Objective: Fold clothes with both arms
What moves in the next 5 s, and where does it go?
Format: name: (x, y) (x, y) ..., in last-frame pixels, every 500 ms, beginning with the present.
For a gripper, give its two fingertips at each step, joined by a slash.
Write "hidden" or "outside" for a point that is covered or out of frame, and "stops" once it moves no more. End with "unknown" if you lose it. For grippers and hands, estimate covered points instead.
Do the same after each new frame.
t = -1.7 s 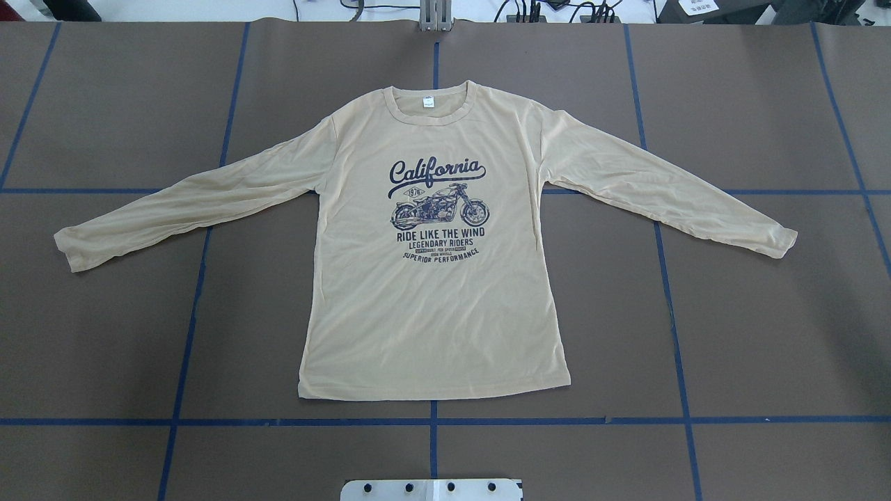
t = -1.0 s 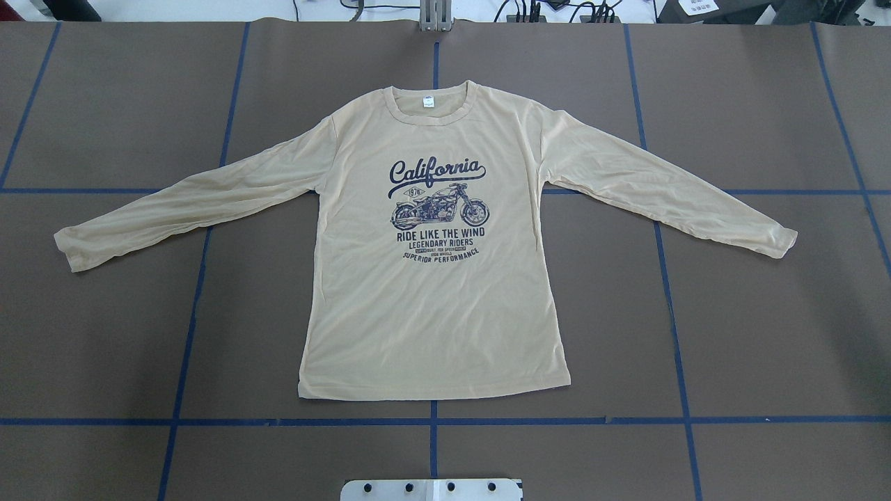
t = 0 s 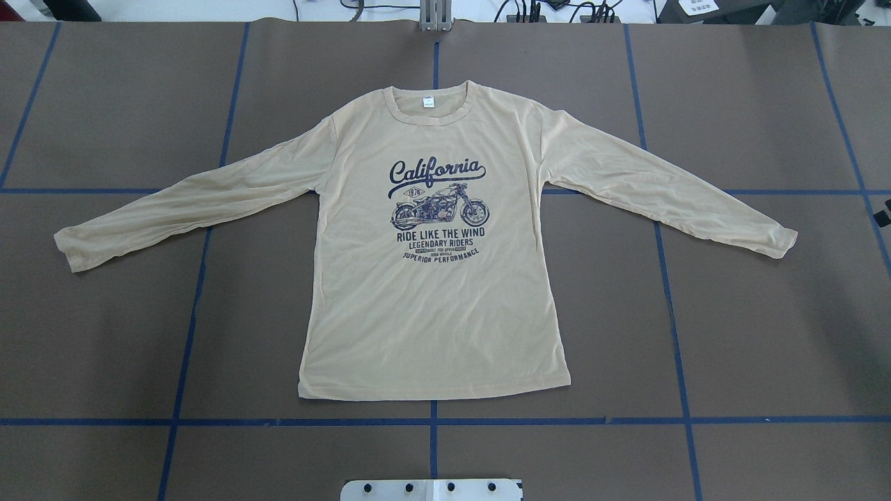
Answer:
cream long-sleeve shirt: (430, 239) (430, 239) (430, 239) (430, 239) (430, 239) (431, 239) (432, 239) (424, 239) (415, 239) (406, 239) (402, 240)
robot's right gripper: (878, 222)/outside (822, 202)/(869, 200) (778, 201)/(822, 211) (768, 216)/(810, 226) (772, 226)/(807, 235) (783, 233)/(785, 234) (793, 228)/(793, 228) (775, 194)/(775, 194) (618, 155)/(619, 155) (481, 122)/(481, 122) (394, 101)/(394, 101)

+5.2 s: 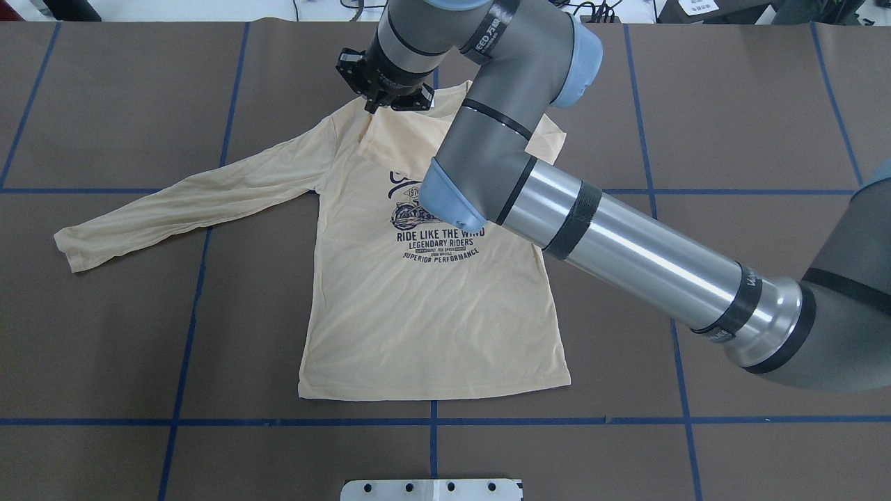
robot's left gripper: outside outside outside outside outside outside outside/(2, 186) (32, 212)/(63, 223) (49, 225)/(75, 234) (56, 223)/(79, 230) (60, 225)/(77, 231)
robot's right gripper: (370, 108)/(370, 108) (338, 138)/(339, 138) (327, 154)/(328, 154) (307, 172)/(307, 172) (297, 179)/(317, 181) (282, 164)/(341, 172) (422, 165)/(475, 179) (531, 149)/(580, 168) (570, 148)/(619, 168) stops

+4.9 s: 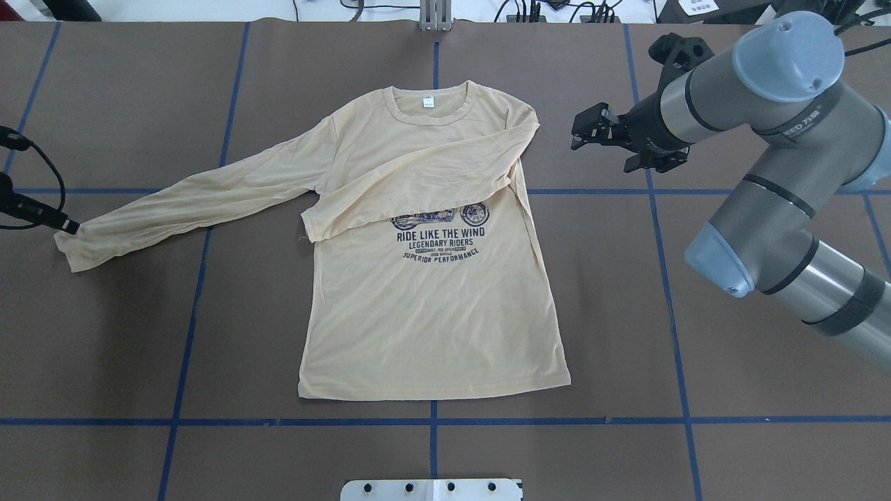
cream long-sleeve shirt: (397, 242) (397, 242) (397, 242) (397, 242) (400, 242) (406, 241) (413, 241) (424, 242) stops
robot's left gripper: (59, 224)/(78, 230) (55, 227)/(76, 233) (55, 230)/(73, 236) (63, 233)/(67, 235) (83, 216)/(83, 216) (168, 141)/(168, 141) (288, 93)/(288, 93) (407, 75)/(408, 75) (489, 104)/(489, 104) (500, 128)/(500, 128) (528, 149)/(529, 149)
robot's right gripper: (574, 146)/(623, 166) (574, 145)/(623, 166) (574, 145)/(622, 166) (573, 143)/(622, 165) (579, 138)/(628, 160) (612, 132)/(659, 155) (683, 126)/(733, 144) (740, 115)/(792, 129) (747, 115)/(798, 128) stops

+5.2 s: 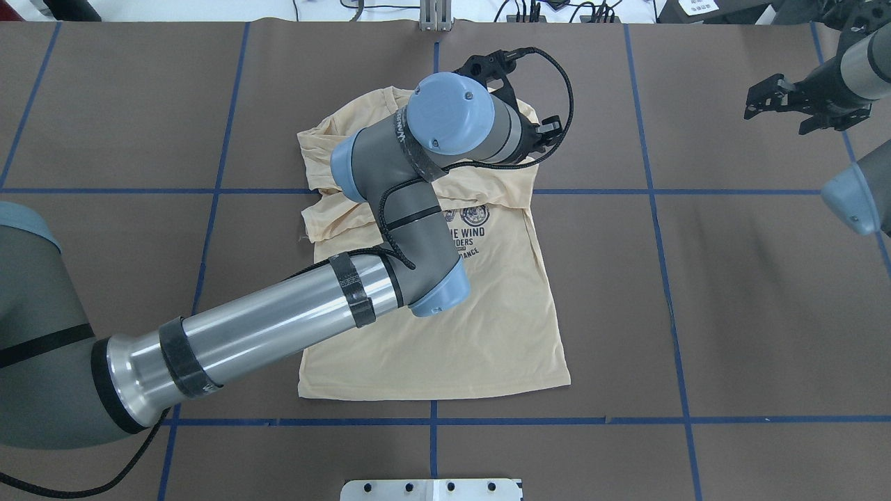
robot's left gripper: (529, 151)/(535, 148) (500, 134)/(544, 115) (403, 154)/(445, 138) (326, 165)/(367, 158) (316, 167)/(357, 161) (315, 168)/(356, 161) (314, 168)/(356, 161) (314, 168)/(356, 161) (314, 168)/(355, 161) (314, 168)/(355, 161) (300, 178)/(340, 167)
robot's right gripper: (747, 115)/(799, 128) (724, 118)/(774, 136) (628, 168)/(673, 198) (563, 275)/(604, 310) (540, 340)/(580, 376) (547, 352)/(585, 386) (547, 364)/(585, 396) (549, 370)/(583, 398) (551, 374)/(578, 396) (564, 384)/(564, 384) (581, 388)/(581, 388)

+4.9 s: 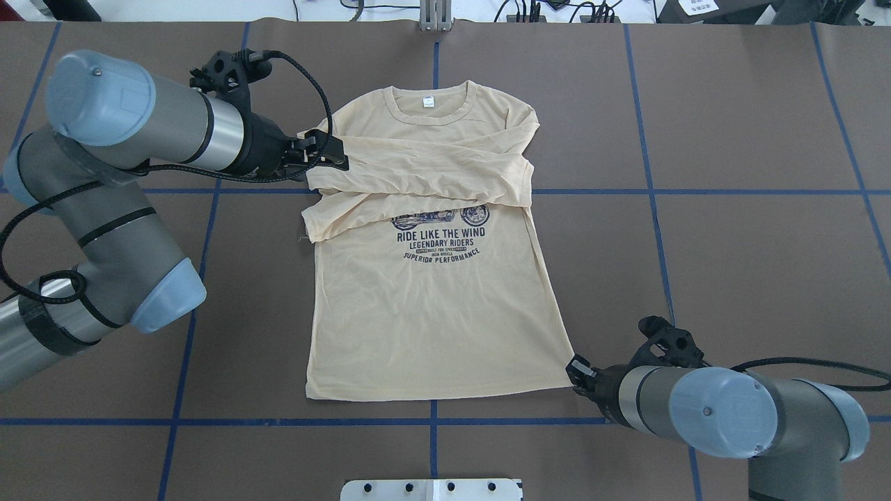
cream long-sleeve shirt: (432, 245) (437, 253) (444, 268) (446, 269) (447, 271) (447, 271) (447, 271) (447, 271) (447, 271) (451, 281) (453, 283)
robot's left gripper: (304, 175)/(345, 165) (280, 229)/(319, 213) (297, 353)/(335, 335) (309, 423)/(344, 407) (310, 428)/(342, 414) (311, 428)/(340, 415) (312, 427)/(338, 416) (329, 420)/(329, 420) (329, 416)/(329, 416) (323, 426)/(323, 426) (323, 436)/(323, 436)
robot's right gripper: (578, 387)/(578, 387) (589, 401)/(589, 401) (594, 431)/(594, 431) (592, 437)/(592, 437) (592, 437)/(592, 437) (593, 437)/(593, 437) (593, 437)/(593, 437) (593, 437)/(593, 437) (594, 436)/(594, 436) (604, 440)/(604, 440) (605, 444)/(605, 444)

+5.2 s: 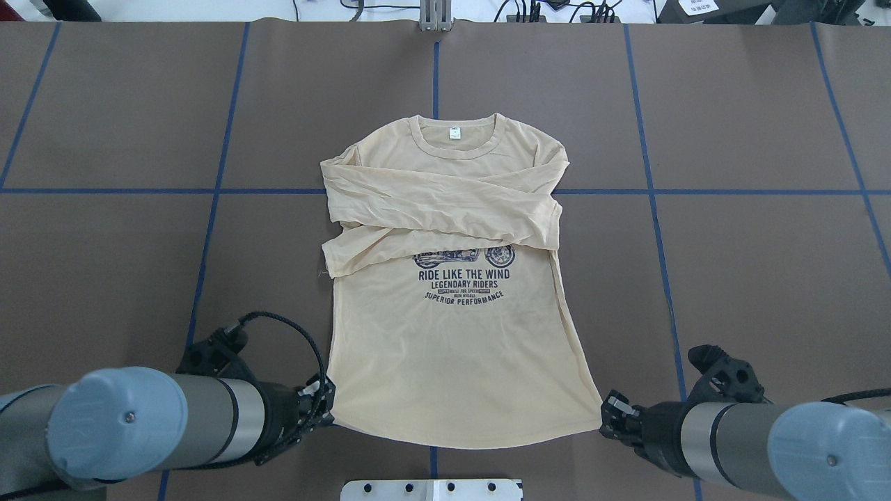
cream long-sleeve shirt: (454, 284) (450, 242) (448, 212) (447, 200) stops
robot's left gripper: (326, 417)/(326, 417) (310, 290)/(310, 290) (301, 196)/(301, 196) (308, 160)/(308, 160) (321, 142)/(321, 142) (318, 138)/(318, 138) (318, 139)/(318, 139) (314, 137)/(322, 130) (308, 126)/(321, 115) stops
robot's right gripper: (605, 428)/(605, 428) (595, 300)/(595, 300) (596, 184)/(596, 184) (585, 121)/(585, 121) (574, 113)/(574, 113) (562, 127)/(562, 127) (560, 133)/(561, 133) (548, 124)/(563, 136) (550, 128)/(579, 152) (555, 195)/(585, 224) (550, 241)/(580, 269)

